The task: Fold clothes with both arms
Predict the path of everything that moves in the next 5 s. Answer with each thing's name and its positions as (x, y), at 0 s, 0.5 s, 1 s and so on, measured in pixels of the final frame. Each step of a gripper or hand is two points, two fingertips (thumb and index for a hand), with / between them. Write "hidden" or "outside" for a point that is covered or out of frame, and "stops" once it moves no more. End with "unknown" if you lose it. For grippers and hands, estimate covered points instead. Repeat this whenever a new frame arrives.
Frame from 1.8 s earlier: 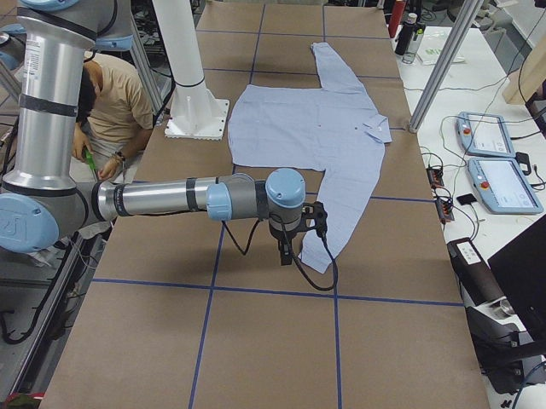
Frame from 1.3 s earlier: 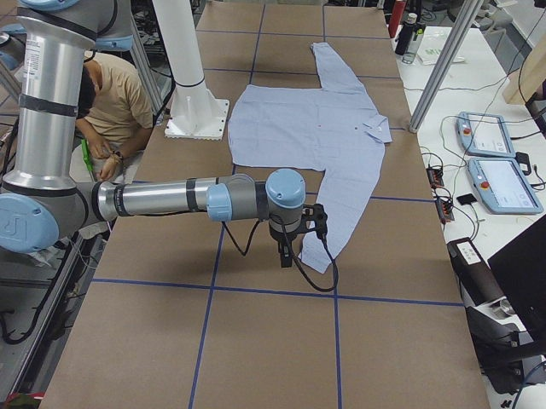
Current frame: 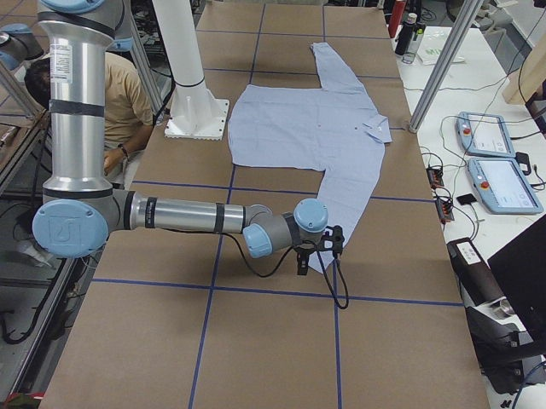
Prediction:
light blue long-sleeved shirt: (314, 138) (314, 138) (314, 138) (314, 138) (314, 138) (314, 138) (314, 138) (314, 136) (313, 133) (311, 129) (310, 125)
human hand on the right: (102, 162)/(99, 172) outside outside outside outside outside outside outside (88, 131)/(75, 140) (91, 128)/(80, 136) (94, 125)/(85, 133)
robot's right gripper: (302, 242)/(300, 268) (311, 238)/(304, 259) (312, 239)/(301, 258) (313, 239)/(300, 256) (311, 243)/(298, 259) (310, 247)/(299, 260) (306, 252)/(303, 256) (311, 235)/(311, 236) (327, 182)/(326, 183) (331, 131)/(330, 132) (331, 106)/(330, 106)

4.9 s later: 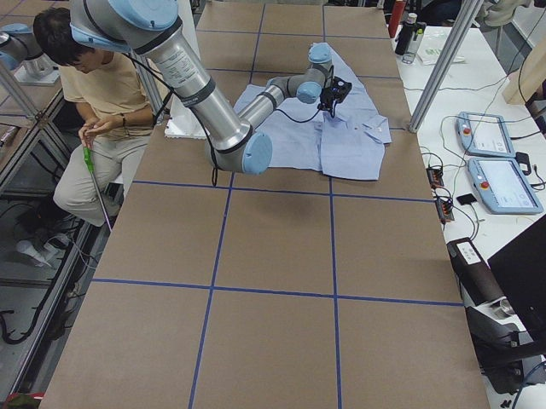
human hand on the left: (89, 138)/(85, 146) (90, 141)/(85, 149) (91, 144)/(85, 152) (92, 144)/(86, 152) (95, 133)/(90, 140) (102, 126)/(96, 131) (111, 120)/(105, 127) (108, 120)/(102, 126) (103, 120)/(98, 127) (99, 121)/(94, 127) (98, 125)/(93, 132)
robot's left gripper: outside outside outside outside/(303, 0) (310, 14)/(308, 19) (313, 33)/(315, 38) (314, 40)/(316, 43) (314, 44)/(316, 47) (315, 47)/(315, 47) (327, 47)/(327, 47) (342, 58)/(343, 58)
robot's right gripper: (331, 111)/(330, 111) (331, 96)/(331, 97) (330, 93)/(328, 96) (335, 83)/(326, 95) (334, 91)/(323, 106) (329, 103)/(317, 117) (326, 106)/(314, 120) (326, 108)/(314, 122) (326, 106)/(314, 121) (325, 105)/(313, 121) (332, 117)/(320, 133)

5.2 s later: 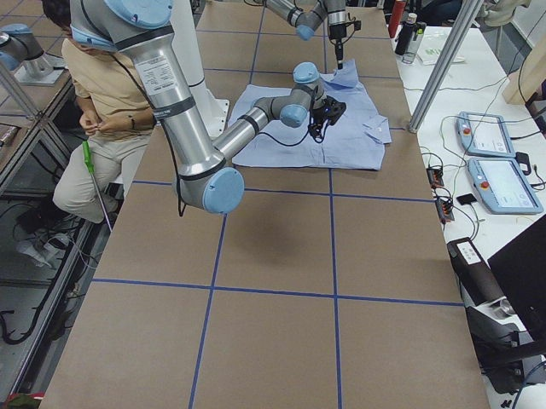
human hand on the right: (99, 124)/(89, 130) (99, 124)/(89, 130) (99, 124)/(89, 130) (99, 122)/(88, 127) (98, 120)/(88, 123) (98, 119)/(88, 123) (99, 120)/(89, 125) (100, 122)/(90, 127) (101, 124)/(91, 129) (102, 125)/(93, 131) (107, 127)/(100, 135)
robot's left gripper: (340, 70)/(340, 70) (334, 99)/(334, 99) (328, 112)/(328, 112) (323, 118)/(323, 118) (322, 118)/(321, 119) (320, 114)/(320, 115) (308, 91)/(307, 91) (305, 75)/(304, 75) stops
robot's right gripper: (334, 121)/(321, 138) (335, 142)/(322, 159) (334, 149)/(322, 167) (334, 150)/(321, 168) (334, 151)/(321, 168) (329, 145)/(316, 163) (309, 130)/(295, 146) (276, 133)/(261, 147) (254, 146)/(238, 158) (250, 152)/(235, 164) (247, 154)/(232, 165)

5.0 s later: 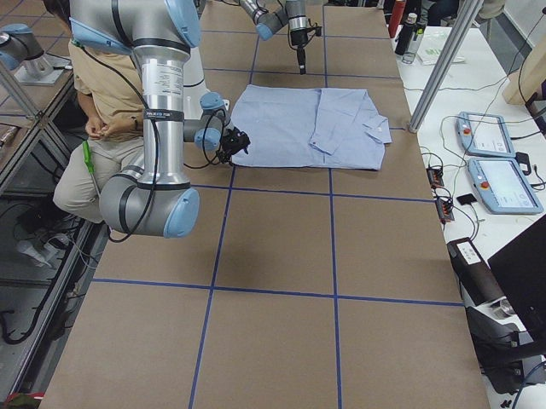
human hand on the left: (103, 130)/(98, 137) (112, 140)/(107, 147) (117, 146)/(113, 154) (115, 146)/(110, 153) (113, 143)/(108, 151) (112, 141)/(106, 149) stops
human hand on the right: (108, 127)/(101, 135) (114, 137)/(109, 146) (118, 143)/(115, 153) (117, 143)/(113, 152) (114, 141)/(110, 150) (112, 140)/(107, 148) (111, 140)/(106, 148) (110, 140)/(104, 147) (109, 138)/(102, 145) (108, 136)/(100, 143) (108, 136)/(99, 142)
robot's left gripper: (304, 75)/(303, 75) (304, 75)/(303, 76) (304, 75)/(303, 76) (300, 75)/(302, 76) (275, 76)/(279, 78) (260, 80)/(264, 84) (251, 84)/(254, 88) (250, 84)/(253, 89) (249, 85)/(252, 89) (250, 87)/(251, 88) (249, 83)/(249, 83)

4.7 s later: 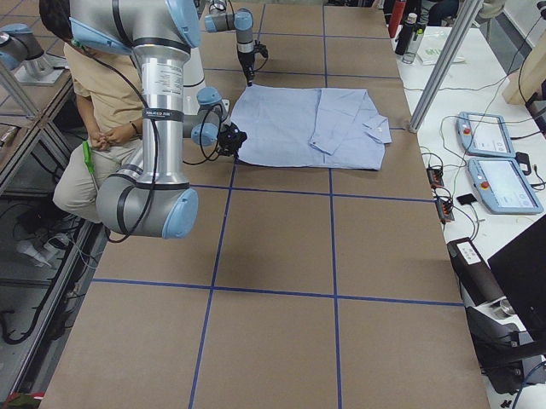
light blue long-sleeved shirt: (307, 128) (311, 127) (314, 126) (319, 125) (324, 126) (330, 126) (335, 126) (338, 127) stops
human hand on the left: (108, 141)/(102, 149) (108, 141)/(102, 149) (108, 141)/(102, 149) (108, 142)/(103, 149) (108, 142)/(103, 150) (109, 142)/(103, 151) (109, 142)/(103, 150) (108, 140)/(103, 148) (106, 136)/(101, 144) (104, 132)/(99, 139) (101, 129)/(95, 136)
human hand on the right: (108, 135)/(99, 141) (108, 136)/(100, 142) (108, 137)/(100, 143) (109, 137)/(101, 144) (110, 138)/(102, 144) (110, 139)/(103, 145) (113, 139)/(106, 147) (114, 138)/(109, 147) (112, 136)/(106, 144) (109, 134)/(104, 141) (105, 129)/(99, 136)
robot's left gripper: (250, 87)/(250, 87) (247, 79)/(247, 80) (254, 72)/(254, 72) (281, 60)/(281, 60) (293, 48)/(293, 48) (304, 50)/(304, 50) (322, 62)/(322, 62) (336, 69)/(337, 69) (347, 77)/(348, 77) (348, 81)/(348, 81) (351, 83)/(351, 83)
robot's right gripper: (237, 158)/(237, 158) (235, 152)/(235, 153) (249, 145)/(249, 146) (273, 137)/(273, 137) (294, 131)/(293, 132) (309, 129)/(309, 130) (327, 134)/(327, 134) (346, 143)/(345, 143) (356, 153)/(356, 154) (359, 155)/(359, 156) (362, 157)/(361, 157)

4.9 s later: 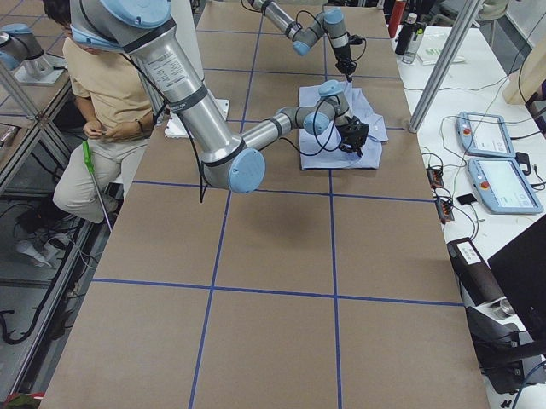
human hand on the left: (102, 130)/(97, 136) (96, 126)/(89, 134) (89, 123)/(80, 131) (93, 96)/(83, 95) (98, 73)/(87, 66) (102, 68)/(89, 63) (96, 64)/(81, 58) (90, 61)/(75, 55) (95, 61)/(81, 55) (98, 62)/(85, 56) (98, 64)/(86, 58)
human hand on the right: (108, 132)/(102, 138) (98, 121)/(90, 130) (89, 109)/(79, 122) (93, 87)/(81, 97) (99, 70)/(85, 75) (103, 65)/(88, 68) (98, 63)/(81, 62) (93, 63)/(75, 58) (99, 62)/(80, 59) (100, 64)/(84, 59) (100, 64)/(84, 60)
robot's right gripper: (361, 156)/(361, 156) (362, 159)/(362, 159) (364, 162)/(364, 162) (368, 161)/(368, 161) (370, 162)/(370, 162) (375, 157)/(369, 161) (372, 151)/(357, 162) (336, 160)/(320, 171) (322, 162)/(306, 173) (316, 163)/(302, 173) (313, 164)/(305, 169)

